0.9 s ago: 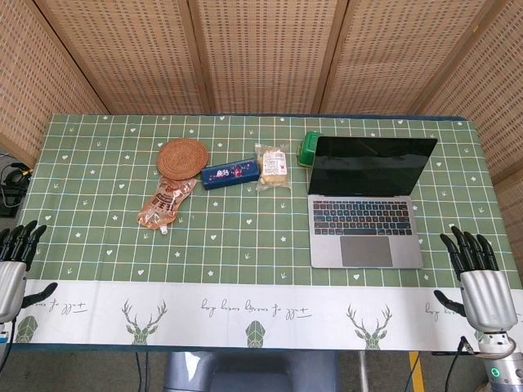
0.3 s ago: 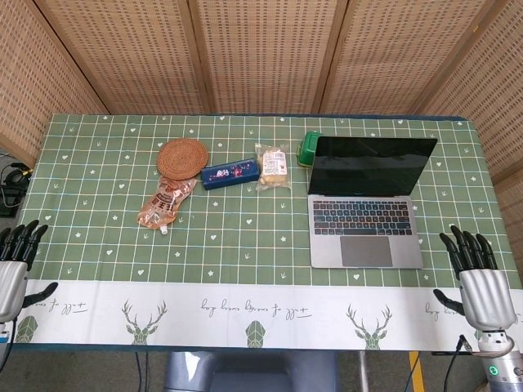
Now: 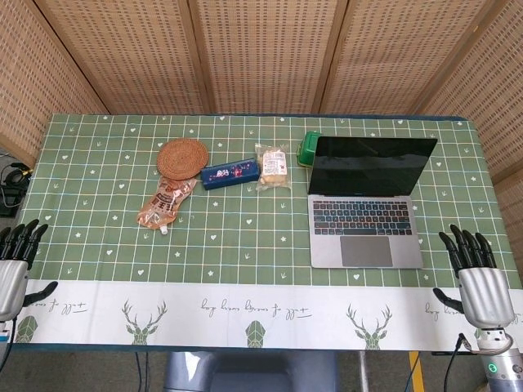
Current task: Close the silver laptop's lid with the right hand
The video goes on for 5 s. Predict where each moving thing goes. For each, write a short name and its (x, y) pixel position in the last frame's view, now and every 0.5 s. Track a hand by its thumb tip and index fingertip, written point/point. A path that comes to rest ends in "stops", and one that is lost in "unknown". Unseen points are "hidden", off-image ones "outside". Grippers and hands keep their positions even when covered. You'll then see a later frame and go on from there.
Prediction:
silver laptop: (368, 202) (368, 202) (368, 202) (368, 202) (368, 202) (368, 202) (368, 203) (366, 209) (365, 216) (364, 224) (363, 232)
left robot hand: (56, 283)/(47, 225) (56, 280)/(45, 222) (56, 275)/(45, 217) (61, 274)/(53, 216) (65, 274)/(60, 218) (69, 275)/(66, 219) (70, 277)/(69, 220) (72, 278)/(72, 222) (73, 280)/(74, 224) (75, 282)/(77, 227) (77, 284)/(80, 229)
right robot hand: (433, 288)/(440, 233) (427, 269)/(432, 212) (402, 205)/(404, 153) (398, 124)/(410, 106) (413, 116)/(424, 100) (409, 125)/(420, 110) (405, 137)/(414, 133) (398, 154)/(405, 145) (392, 162)/(398, 157) (390, 180)/(394, 172) (394, 198)/(393, 186)

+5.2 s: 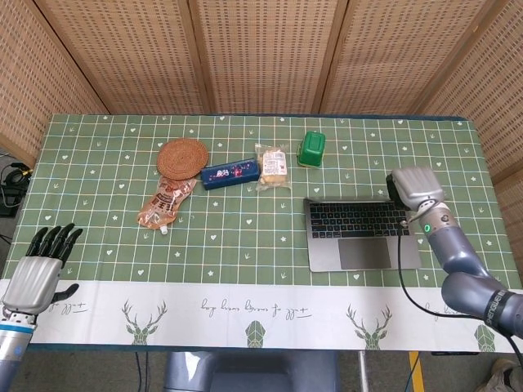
left robot hand: (78, 285)/(82, 229) (81, 287)/(87, 232) (82, 288)/(87, 233) (82, 289)/(88, 233) (82, 290)/(88, 234) (83, 290)/(90, 235) stops
right robot hand: (395, 204)/(393, 192) (409, 214)/(404, 202) (412, 218)/(408, 206) (409, 227)/(405, 214) (403, 235)/(398, 222) (398, 242)/(392, 229) (393, 247)/(388, 236) (391, 251)/(385, 240) (389, 253)/(384, 243) (388, 257)/(382, 247) (386, 254)/(379, 240)

